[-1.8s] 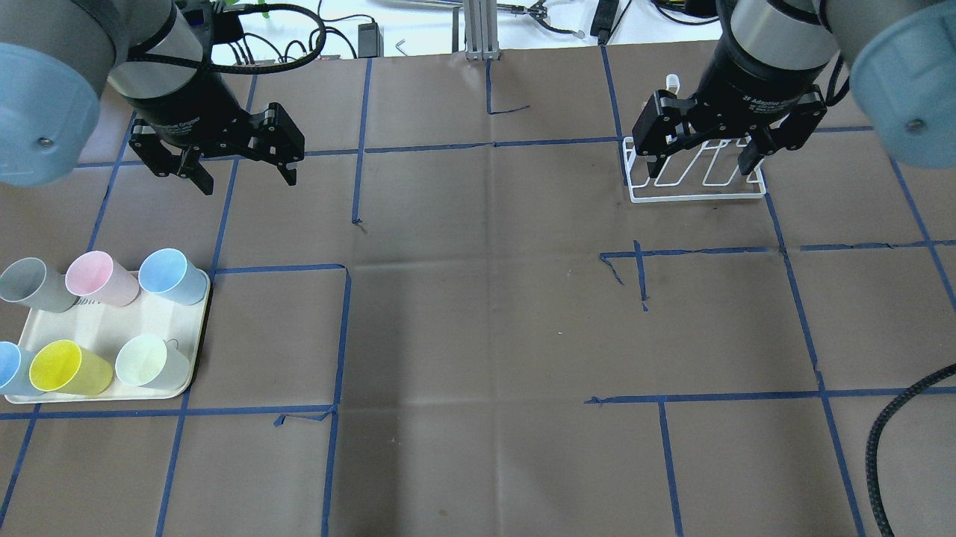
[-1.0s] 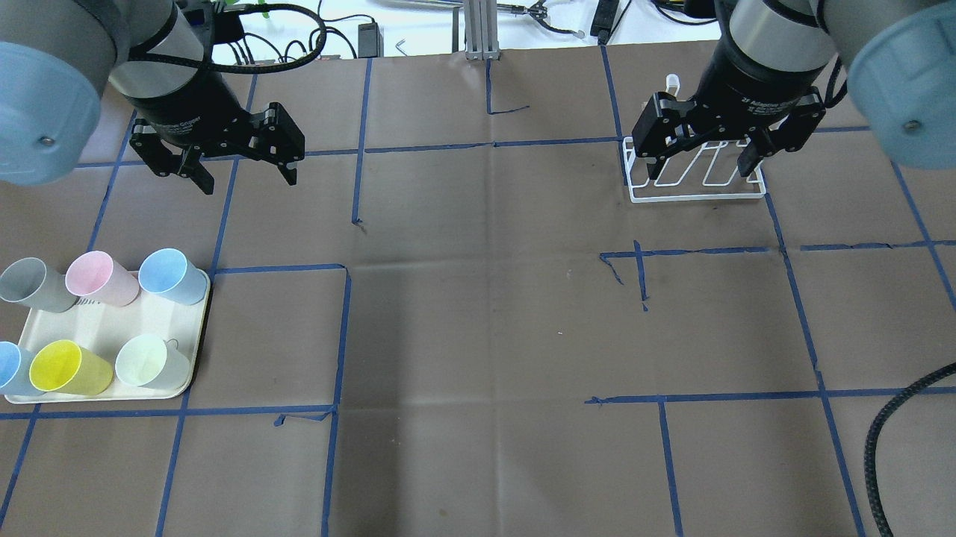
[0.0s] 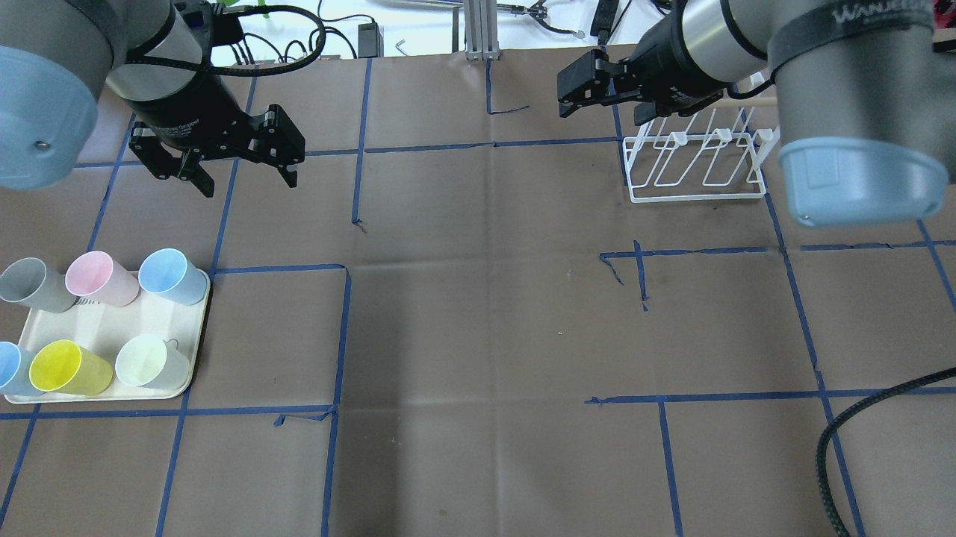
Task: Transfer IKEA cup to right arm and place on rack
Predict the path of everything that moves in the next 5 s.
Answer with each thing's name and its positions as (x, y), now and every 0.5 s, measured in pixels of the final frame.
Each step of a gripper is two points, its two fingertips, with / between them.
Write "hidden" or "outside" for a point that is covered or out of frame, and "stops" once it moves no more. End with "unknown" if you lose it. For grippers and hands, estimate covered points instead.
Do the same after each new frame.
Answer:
light blue cup: (173, 277) (173, 277) (173, 277) (173, 277) (173, 278) (173, 280) (172, 282) (165, 278) (148, 249) (135, 163) (205, 88)
robot's left gripper: (214, 190)/(290, 181) (175, 201)/(250, 196) (108, 232)/(178, 228) (129, 250)/(192, 250) (157, 261)/(212, 262) (161, 279)/(213, 279) (156, 289)/(202, 289) (175, 284)/(177, 284) (163, 244)/(164, 244) (130, 159)/(131, 159) (214, 74)/(215, 74)
robot's right gripper: (566, 110)/(634, 120) (534, 86)/(590, 121) (522, 89)/(560, 141) (531, 90)/(552, 152) (536, 108)/(553, 169) stops

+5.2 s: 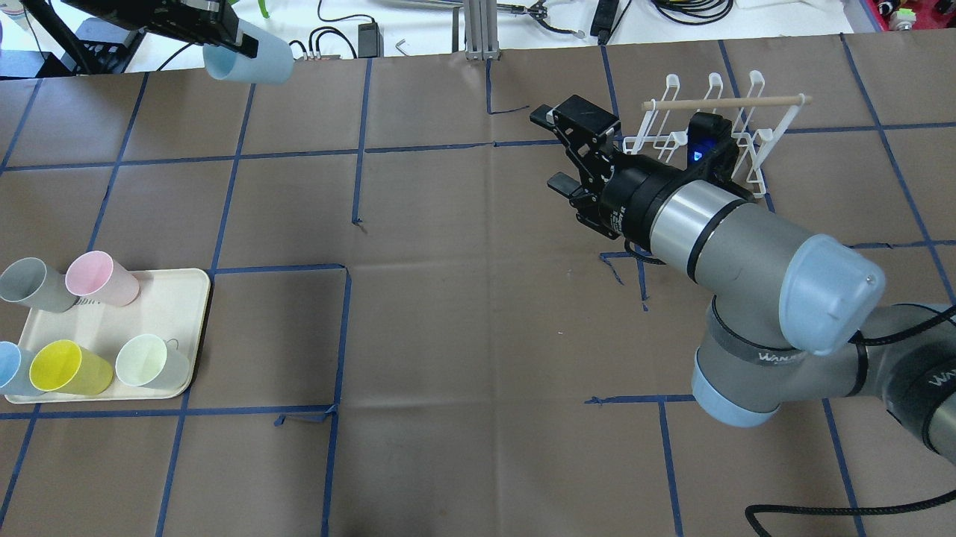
light blue cup: (249, 57) (353, 42) (423, 75) (447, 114) (453, 127) (459, 130) (463, 133) (463, 133) (461, 133) (460, 134) (468, 125)
robot's left gripper: (254, 49)/(255, 49) (361, 39)/(362, 39) (429, 89)/(430, 89) (451, 129)/(452, 129) (459, 146)/(460, 146) (467, 150)/(468, 151) (467, 150)/(468, 150) (467, 150)/(468, 150) (467, 149)/(468, 149) (451, 138)/(477, 151) (418, 130)/(464, 147)
robot's right gripper: (538, 114)/(552, 176) (537, 118)/(551, 180) (539, 119)/(544, 186) (536, 116)/(538, 184) (519, 110)/(524, 177) (496, 97)/(500, 164) (481, 93)/(486, 160) (474, 95)/(479, 160) (471, 102)/(476, 150) (470, 104)/(475, 151) (477, 93)/(482, 140)

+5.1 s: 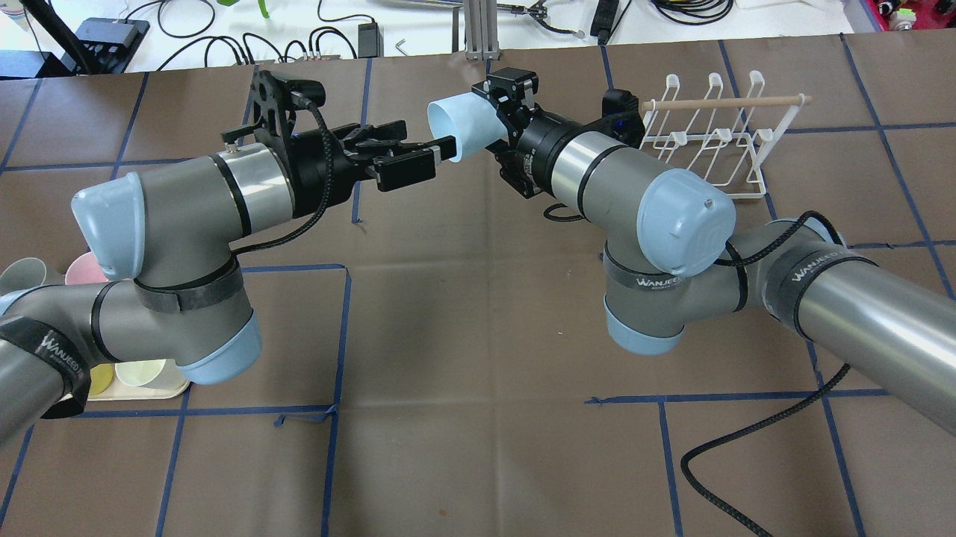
light blue cup: (469, 124) (538, 78) (597, 52) (655, 27) (675, 31) (682, 49) (676, 72) (668, 96) stops
robot's left gripper: (407, 128)/(453, 143) (322, 117)/(371, 117) (277, 113)/(332, 96) (233, 153)/(302, 139) (190, 190)/(269, 180) (118, 261)/(193, 255) (70, 337)/(139, 336) (85, 352)/(147, 353) (122, 355)/(178, 356) (138, 362)/(191, 363) (151, 361)/(178, 361)
robot's right gripper: (482, 88)/(488, 136) (550, 39)/(564, 81) (601, 12)/(629, 42) outside/(691, 1) outside (672, 31)/(712, 33) (666, 46)/(706, 49) (657, 49)/(707, 53) (646, 45)/(701, 49) (623, 27)/(683, 30) (597, 20)/(658, 36)

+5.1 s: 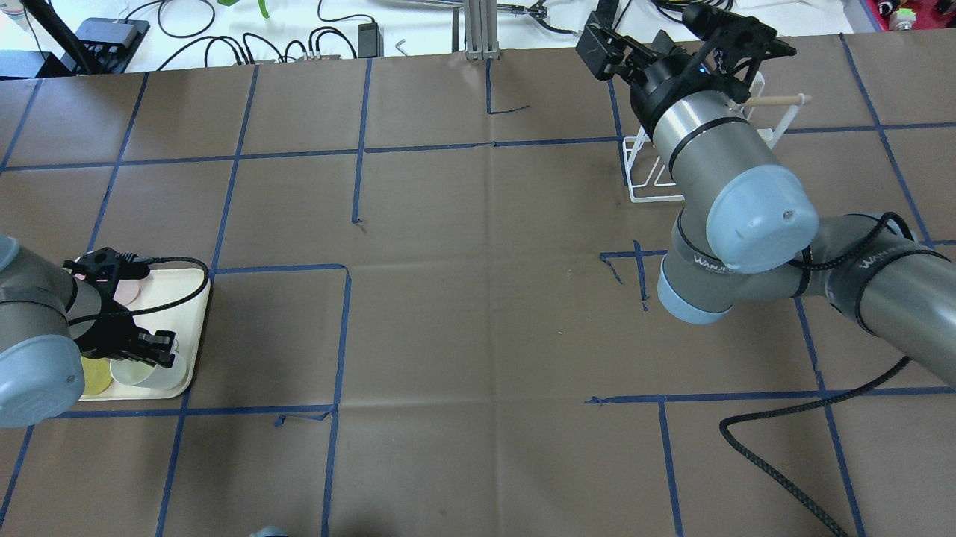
pale whitish cup: (146, 362) (154, 284) (162, 206) (172, 127) (281, 67) (368, 62) (407, 103) (427, 134) stops
robot's left gripper: (153, 360)/(174, 360) (124, 318)/(126, 318) (56, 211)/(58, 211) (177, 121)/(179, 121) (296, 40)/(297, 40) (369, 67)/(370, 68) (410, 119)/(411, 119) (427, 152)/(428, 152) stops
robot's right gripper: (594, 19)/(655, 38) (569, 33)/(627, 61) (543, 67)/(586, 108) (529, 84)/(552, 138) (525, 85)/(533, 149) (526, 88)/(518, 157) (524, 96)/(515, 166) (512, 99)/(506, 169) (488, 117)/(485, 188) (466, 123)/(467, 194) (447, 108)/(447, 180)

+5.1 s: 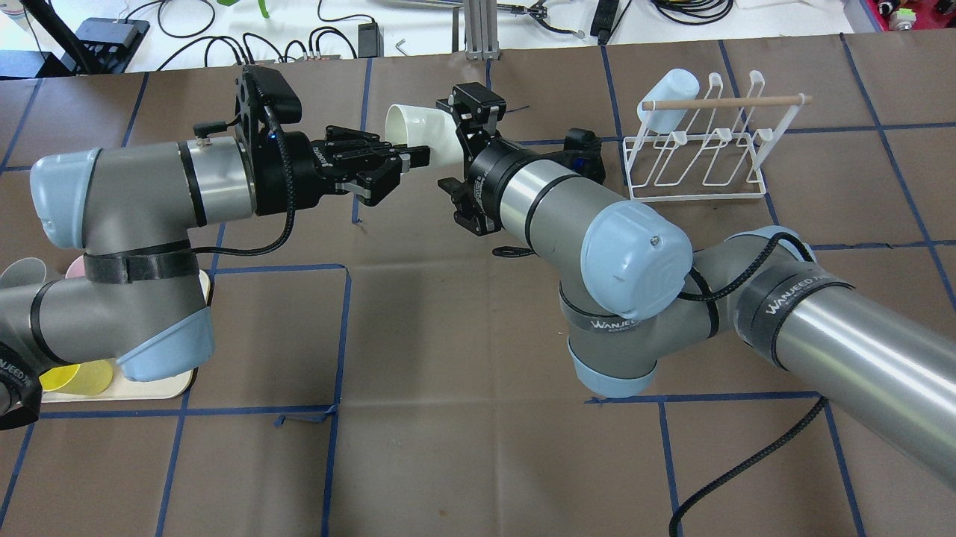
pale whitish cup: (429, 136) (429, 136) (428, 136) (427, 136) (426, 133) (428, 125) (488, 94) (554, 66) (631, 59) (699, 48) (760, 38)
robot's left gripper: (429, 152)/(429, 153) (429, 152)/(429, 153) (429, 152)/(429, 153) (428, 152)/(429, 153) (419, 144)/(435, 157) (391, 134)/(427, 155) (302, 108)/(338, 114) (233, 78)/(278, 59) (208, 119)/(274, 93) (198, 162)/(276, 147) (213, 197)/(288, 185)
robot's right gripper: (446, 106)/(446, 178) (441, 100)/(441, 170) (439, 100)/(440, 169) (437, 106)/(438, 159) (435, 105)/(436, 157) (438, 95)/(439, 147) (477, 66)/(478, 117) (553, 34)/(562, 81) (645, 25)/(677, 50) (717, 26)/(759, 36) (747, 15)/(791, 20)

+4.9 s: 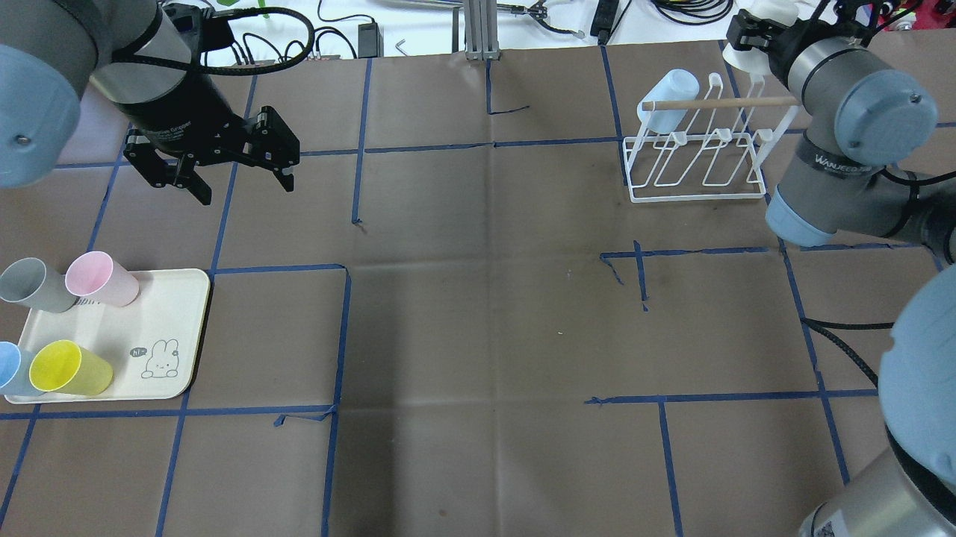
pale whitish cup: (757, 39) (768, 38) (770, 47) (763, 68) (753, 93) stops
robot's left gripper: (212, 197)/(287, 184) (215, 188)/(289, 179) (216, 181)/(289, 175) stops
robot's right gripper: (744, 15)/(788, 21) (757, 14)/(801, 16) (755, 26)/(797, 27) (749, 46)/(791, 47) (744, 52)/(797, 52) (747, 45)/(805, 46) (758, 22)/(819, 23) (754, 46)/(815, 53) (730, 89)/(793, 98) (713, 137)/(783, 143) (677, 156)/(757, 163)

